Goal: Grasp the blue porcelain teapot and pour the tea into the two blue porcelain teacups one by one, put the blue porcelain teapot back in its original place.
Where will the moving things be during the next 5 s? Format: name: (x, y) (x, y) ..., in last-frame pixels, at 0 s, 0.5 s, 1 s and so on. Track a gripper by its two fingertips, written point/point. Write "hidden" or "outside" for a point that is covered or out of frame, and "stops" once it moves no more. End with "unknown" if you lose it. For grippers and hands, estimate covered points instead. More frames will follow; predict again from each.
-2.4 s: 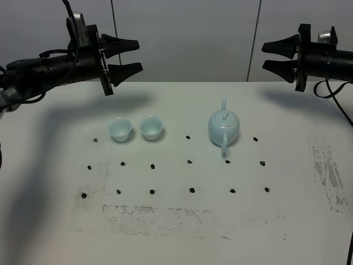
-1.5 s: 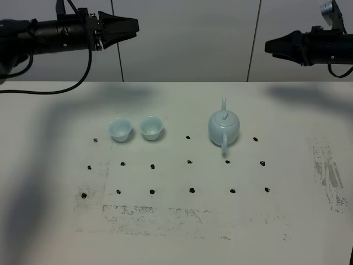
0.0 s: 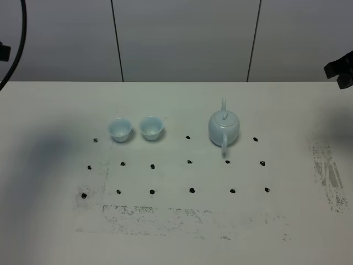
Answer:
right gripper: outside outside outside outside outside outside (287, 56)/(272, 60) (212, 105)/(199, 111) (180, 138)/(166, 146) (199, 140)/(185, 147) (226, 136)/(212, 143)

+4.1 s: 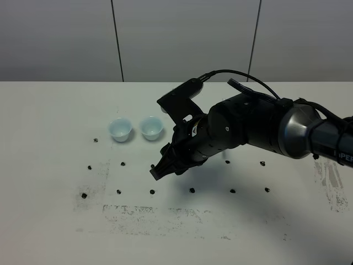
blue porcelain teapot: (224, 127) (225, 127) (226, 126) (226, 125) (226, 125) (227, 125) (227, 125) (227, 125) (225, 125) (220, 122) (212, 109)
right gripper: (176, 142)/(163, 150) (203, 139)/(189, 146) (230, 136)/(216, 142) (247, 133)/(233, 139) (249, 137)/(236, 145) (253, 116)/(243, 125) (243, 119)/(234, 128) (241, 123)/(235, 129) (238, 124)/(235, 128) (234, 121)/(232, 124) (227, 109)/(225, 112)

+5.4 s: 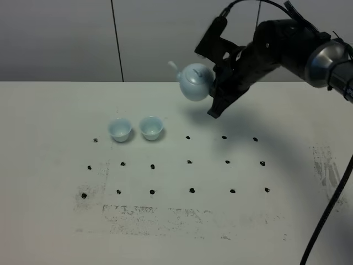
blue porcelain teapot: (196, 82) (160, 81) (153, 81) (143, 84) (144, 91) (145, 93) (145, 94) (145, 94) (147, 94) (146, 93) (145, 91)
right gripper: (213, 84)/(212, 87) (179, 80)/(179, 83) (172, 77)/(172, 80) (162, 78)/(162, 81) (160, 80)/(162, 83) (159, 80)/(160, 82) (157, 79)/(159, 82) (157, 79)/(158, 81) (157, 79)/(159, 81) (156, 77)/(157, 80) (155, 76)/(156, 78)

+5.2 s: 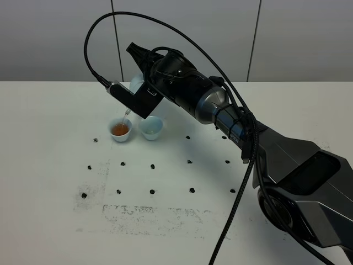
blue porcelain teapot: (145, 91) (146, 94) (140, 96) (124, 86) (116, 116) (118, 139) (129, 146) (135, 140) (156, 113) (180, 97) (179, 99)
right gripper: (154, 76)/(156, 78) (157, 79)/(159, 81) (156, 83)/(157, 86) (145, 82)/(145, 86) (137, 118)/(136, 121) (136, 141)/(134, 144) (143, 148)/(140, 150) (150, 141)/(147, 143) (174, 113)/(173, 116) (198, 92)/(199, 95) (194, 89)/(195, 92)

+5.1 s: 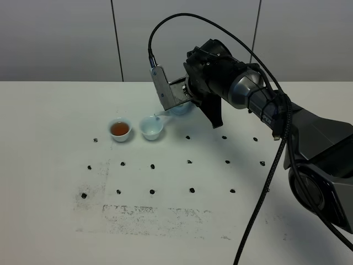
blue porcelain teapot: (179, 99) (175, 100) (174, 100) (173, 101) (172, 100) (171, 98) (170, 97) (170, 96) (170, 96) (172, 97) (173, 102)
right gripper: (194, 89)/(195, 92) (187, 88)/(189, 90) (185, 87)/(187, 89) (183, 87)/(185, 89) (180, 85)/(182, 87) (178, 84)/(181, 85) (178, 82)/(180, 84) (178, 82)/(180, 83) (178, 82)/(181, 84) (184, 86)/(186, 89) (189, 97)/(189, 101)

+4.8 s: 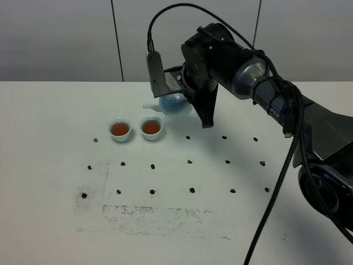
blue porcelain teapot: (175, 100) (170, 105) (167, 132) (170, 145) (183, 142) (201, 130) (219, 117) (226, 117) (227, 122) stops
right gripper: (191, 92)/(192, 96) (186, 106)/(184, 109) (181, 135)/(178, 137) (183, 148)/(180, 150) (195, 145)/(192, 147) (213, 133)/(210, 135) (231, 121)/(228, 123) (237, 120)/(234, 122) (237, 124)/(234, 126) (238, 125)/(234, 127) (244, 121)/(231, 126)

